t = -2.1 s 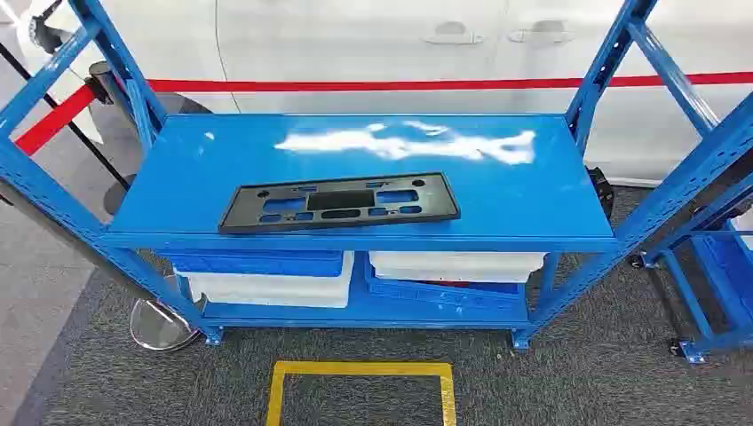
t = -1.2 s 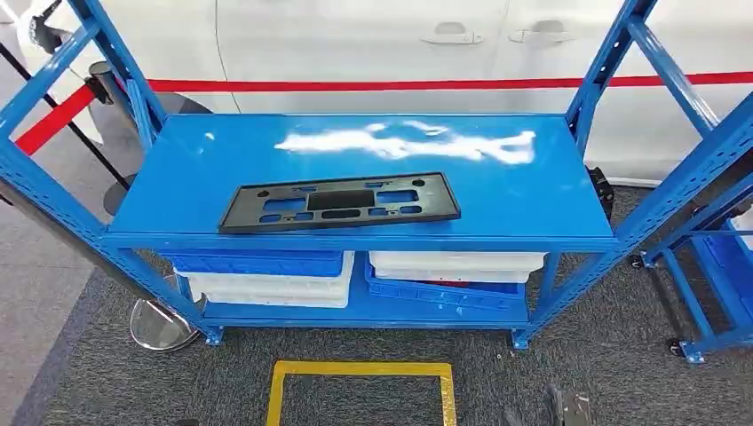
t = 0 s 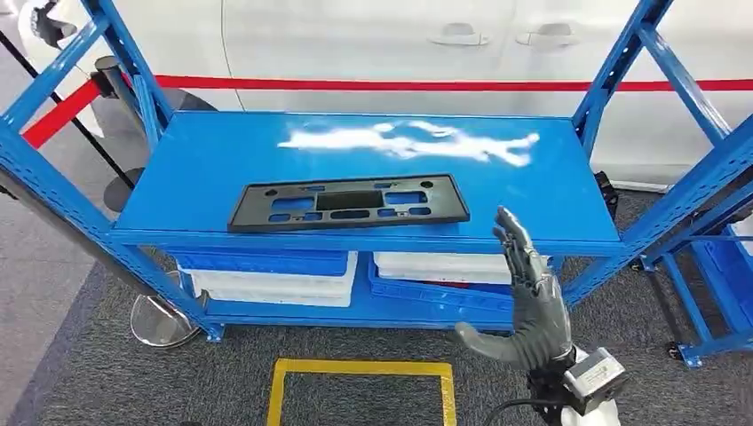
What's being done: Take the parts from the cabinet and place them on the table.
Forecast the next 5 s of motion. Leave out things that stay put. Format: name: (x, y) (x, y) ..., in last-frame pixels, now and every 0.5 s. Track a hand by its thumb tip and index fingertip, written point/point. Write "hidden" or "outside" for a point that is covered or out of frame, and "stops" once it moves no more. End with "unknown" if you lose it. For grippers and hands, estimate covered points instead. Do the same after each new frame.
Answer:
black license plate holder: (349, 202) (349, 202) (348, 203) (351, 204) (356, 211) (353, 230) (375, 251) (385, 267) (389, 281) (422, 240) (443, 230)
right robot hand: (459, 327)/(501, 209) (418, 332)/(438, 235) (387, 336)/(384, 260) (362, 340)/(342, 279) (337, 342)/(314, 283) (338, 340)/(313, 277) (340, 338)/(316, 274) (343, 330)/(319, 268) (347, 319)/(323, 261) (404, 254)/(396, 221) (433, 245)/(436, 223)

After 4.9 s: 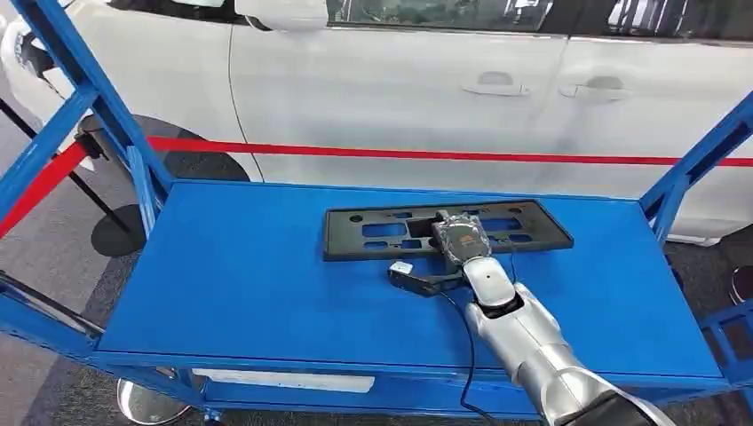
black license plate holder: (445, 229) (438, 233) (506, 238) (549, 244) (551, 257) (538, 294) (526, 331) (530, 349) (541, 361) (561, 371) (568, 370)
right robot hand: (433, 244)/(437, 222) (431, 248)/(434, 226) (451, 259)/(477, 214) (468, 278)/(506, 221) (478, 308)/(513, 255) (469, 341)/(505, 289) (461, 374)/(498, 324) (464, 390)/(502, 341) (475, 402)/(513, 354) (501, 412)/(536, 365) (509, 410)/(547, 363)

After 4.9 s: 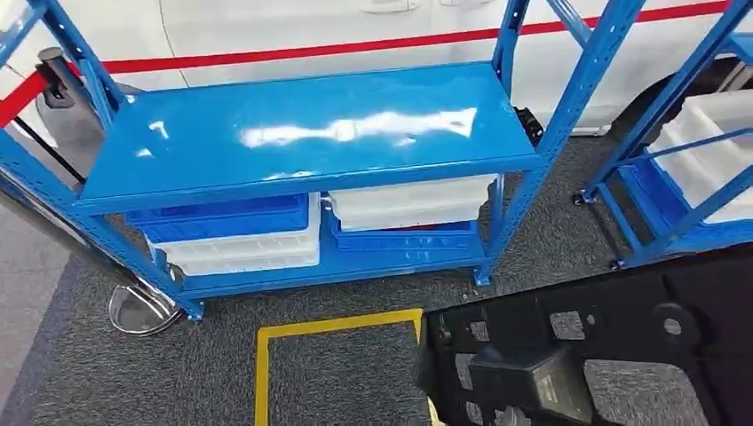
right robot hand: (508, 411)/(546, 364) (513, 409)/(551, 362) (517, 407)/(556, 361) (522, 409)/(560, 362) (526, 412)/(561, 365) (519, 412)/(553, 366) (512, 413)/(545, 367) (509, 412)/(542, 366) (509, 411)/(542, 364) stops

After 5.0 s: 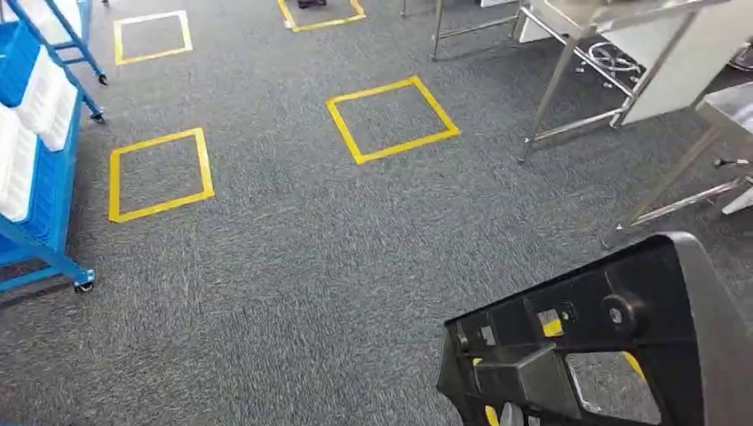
black license plate holder: (562, 366) (562, 367) (565, 367) (566, 371) (566, 371) (564, 370) (560, 363) (568, 350) (567, 334) (550, 305) (494, 252)
right robot hand: (509, 405)/(544, 359) (509, 407)/(544, 360) (512, 407)/(546, 360) (513, 411)/(548, 365) (512, 411)/(547, 365) (511, 411)/(545, 364) (508, 404)/(543, 358) (518, 390)/(554, 346) (521, 376)/(555, 336) (520, 348)/(548, 312) (511, 298)/(521, 274)

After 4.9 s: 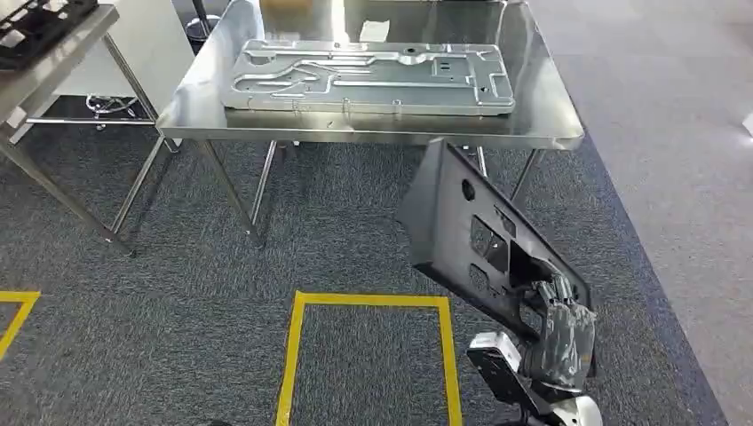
black license plate holder: (504, 255) (456, 237) (453, 225) (419, 215) (404, 196) (417, 191) (461, 213) (487, 230) (484, 231) (487, 231) (495, 232)
right robot hand: (525, 308)/(535, 284) (458, 255)/(462, 234) (442, 245)/(439, 221) (411, 237)/(405, 212) (401, 219)/(394, 192) (417, 214)/(411, 188) (456, 232)/(456, 206) (477, 246)/(481, 221) (483, 246)/(487, 217) (484, 250)/(486, 214) (483, 256)/(483, 216)

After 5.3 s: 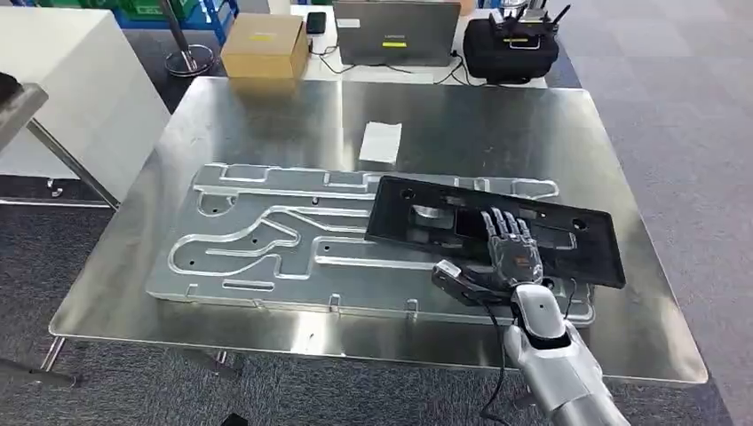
black license plate holder: (494, 229) (499, 215) (496, 191) (488, 165) (482, 143) (475, 121) (510, 96) (567, 95) (632, 107) (697, 128) (739, 146)
right robot hand: (484, 255)/(484, 213) (482, 254)/(481, 211) (483, 254)/(481, 211) (484, 255)/(483, 213) (473, 262)/(473, 214) (447, 282)/(455, 223) (447, 356)/(474, 295) (473, 400)/(500, 342) outside outside outside

